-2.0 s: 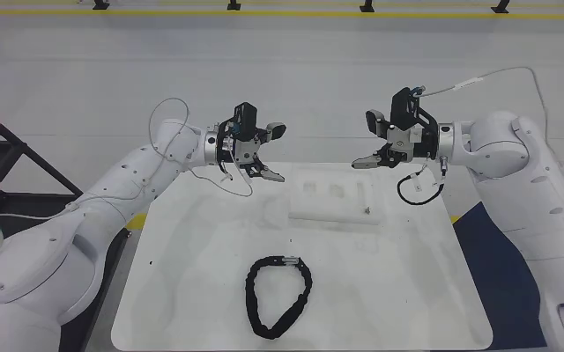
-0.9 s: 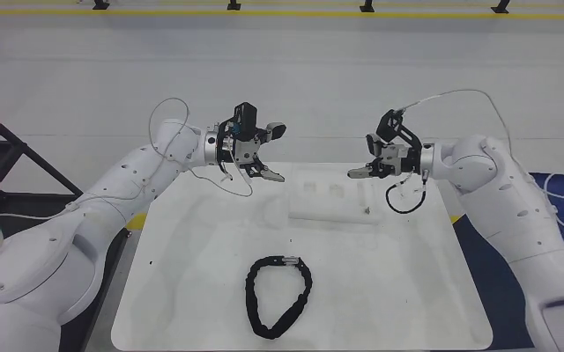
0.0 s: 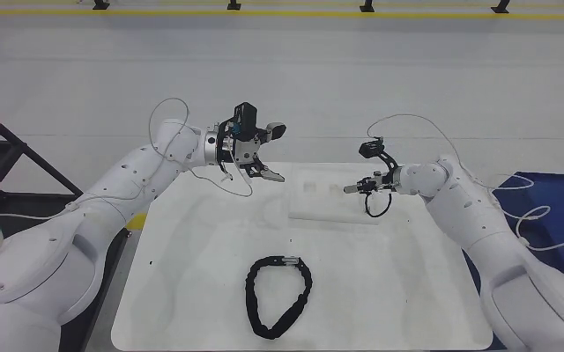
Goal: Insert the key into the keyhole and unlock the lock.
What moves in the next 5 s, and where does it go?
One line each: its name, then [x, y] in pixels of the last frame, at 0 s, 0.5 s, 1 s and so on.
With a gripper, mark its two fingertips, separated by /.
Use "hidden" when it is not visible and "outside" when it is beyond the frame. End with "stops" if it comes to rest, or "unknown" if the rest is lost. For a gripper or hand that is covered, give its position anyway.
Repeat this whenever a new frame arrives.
small metal key: [367, 210] [367, 210] [367, 210] [367, 210] [367, 210] [367, 210] [367, 209] [365, 208] [360, 207] [358, 203] [362, 197]
robot's right gripper: [343, 191]/[373, 181] [344, 197]/[379, 198] [344, 197]/[378, 198] [343, 202]/[379, 204] [344, 209]/[380, 209] [357, 213]/[370, 214] [363, 213]/[366, 213] [368, 208]/[368, 208] [363, 206]/[363, 206] [356, 207]/[356, 207] [364, 196]/[364, 196]

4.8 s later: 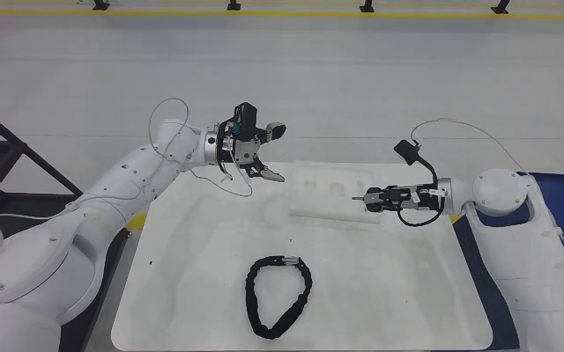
small metal key: [361, 199] [362, 194] [362, 194] [362, 194] [362, 194] [362, 194] [362, 194] [362, 194] [362, 194] [361, 197] [370, 221]
black chain lock: [279, 296] [279, 296] [279, 296] [279, 296] [279, 296] [279, 296] [279, 296] [279, 295] [283, 294] [291, 289] [308, 267]
robot's left gripper: [285, 126]/[283, 182] [285, 126]/[283, 182] [286, 172]/[283, 222] [286, 215]/[277, 263] [289, 230]/[278, 277] [290, 229]/[281, 276] [292, 232]/[287, 280] [291, 244]/[287, 280] [294, 258]/[294, 259] [315, 250]/[315, 252] [326, 238]/[326, 240]
robot's right gripper: [362, 200]/[362, 200] [364, 196]/[364, 196] [364, 196]/[364, 196] [364, 196]/[364, 196] [364, 196]/[364, 196] [364, 196]/[364, 196] [364, 196]/[364, 196] [364, 196]/[364, 196] [364, 196]/[364, 196] [363, 198]/[363, 198] [366, 223]/[366, 223]

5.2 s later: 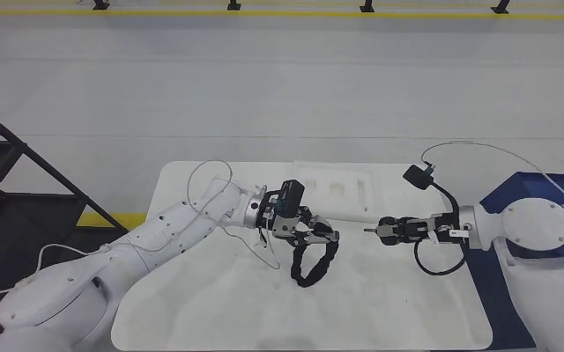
small metal key: [374, 231] [378, 236] [375, 239] [374, 256] [367, 259] [366, 254] [366, 268] [352, 270] [358, 262] [366, 251] [368, 242]
black chain lock: [315, 258] [330, 253] [330, 254] [330, 265] [332, 266] [331, 265] [330, 266] [331, 267] [332, 261] [331, 255] [331, 246]
robot's left gripper: [332, 234]/[332, 236] [345, 233]/[345, 235] [346, 238]/[345, 240] [347, 249]/[347, 251] [350, 252]/[349, 254] [348, 251]/[348, 253] [347, 252]/[346, 254] [351, 256]/[351, 258] [352, 251]/[351, 253] [345, 241]/[345, 243] [347, 230]/[346, 232]
robot's right gripper: [375, 232]/[375, 232] [380, 239]/[380, 238] [377, 243]/[377, 242] [374, 261]/[375, 261] [366, 264]/[367, 264] [366, 257]/[367, 256] [367, 270]/[367, 270] [354, 273]/[354, 273] [355, 270]/[356, 270] [371, 249]/[371, 249] [368, 245]/[369, 245]

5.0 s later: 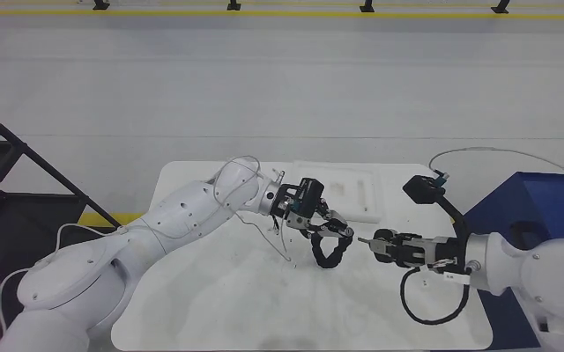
small metal key: [368, 242] [366, 242] [365, 243] [365, 242] [364, 242] [364, 241] [361, 238] [359, 232] [357, 223] [361, 220] [359, 216]
robot's left gripper: [347, 230]/[346, 232] [350, 235]/[349, 237] [353, 235]/[352, 237] [353, 236]/[352, 238] [354, 237]/[353, 238] [356, 239]/[355, 240] [356, 238]/[356, 240] [354, 236]/[353, 237] [341, 223]/[340, 224] stops
robot's right gripper: [368, 245]/[369, 245] [367, 245]/[367, 245] [366, 245]/[366, 245] [366, 244]/[367, 244] [365, 243]/[366, 243] [365, 242]/[365, 242] [364, 238]/[365, 238] [354, 232]/[368, 234] [348, 238]/[390, 215] [350, 258]/[382, 218] [347, 263]/[378, 213]

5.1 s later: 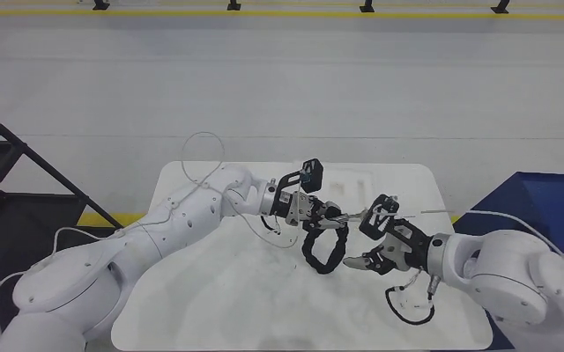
small metal key: [359, 216] [359, 219] [359, 222] [356, 226] [355, 230] [353, 227] [351, 225] [340, 226] [325, 240] [321, 248] [322, 248]
black chain lock: [325, 244] [324, 245] [323, 246] [321, 250] [320, 249] [319, 252] [318, 254] [312, 256] [306, 259] stops
robot's left gripper: [341, 220]/[341, 222] [346, 221]/[346, 222] [344, 225]/[343, 227] [341, 229]/[341, 230] [340, 229]/[340, 230] [342, 230]/[342, 231] [342, 228]/[342, 230] [323, 226]/[323, 227] [303, 240]/[303, 241] [308, 213]/[305, 252] [300, 156]/[295, 212]
robot's right gripper: [344, 268]/[374, 214] [338, 272]/[368, 215] [356, 265]/[375, 201] [354, 244]/[362, 216] [353, 237]/[356, 228] [352, 229]/[352, 228] [349, 223]/[350, 222] [345, 243]/[366, 210] [347, 262]/[365, 211] [350, 259]/[366, 208] [351, 228]/[361, 179]

